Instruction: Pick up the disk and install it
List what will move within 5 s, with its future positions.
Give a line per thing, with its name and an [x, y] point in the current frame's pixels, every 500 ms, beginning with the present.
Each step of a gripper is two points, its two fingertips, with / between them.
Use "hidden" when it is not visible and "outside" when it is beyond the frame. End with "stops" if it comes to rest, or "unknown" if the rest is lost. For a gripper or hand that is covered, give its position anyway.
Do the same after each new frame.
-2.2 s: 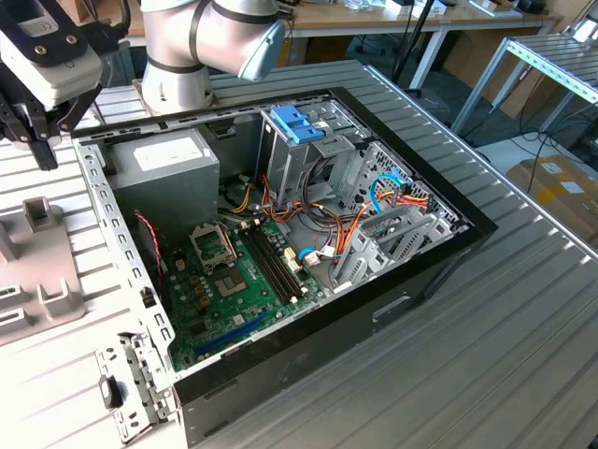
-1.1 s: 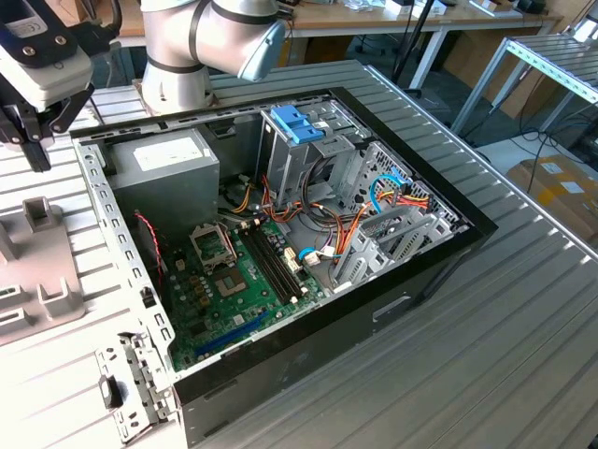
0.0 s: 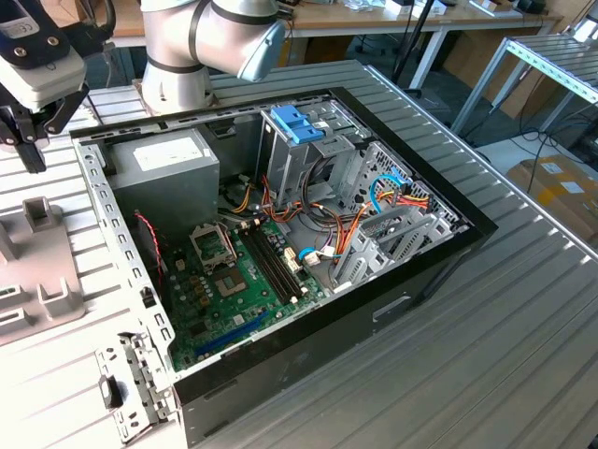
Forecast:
gripper: [41, 171]/[41, 171] [38, 172]/[37, 172] [34, 173]/[33, 173] [30, 173]/[29, 174] [27, 174]/[26, 174] [9, 179]/[8, 179] [5, 180]/[4, 180] [3, 180]/[2, 181] [1, 181]/[0, 181] outside outside

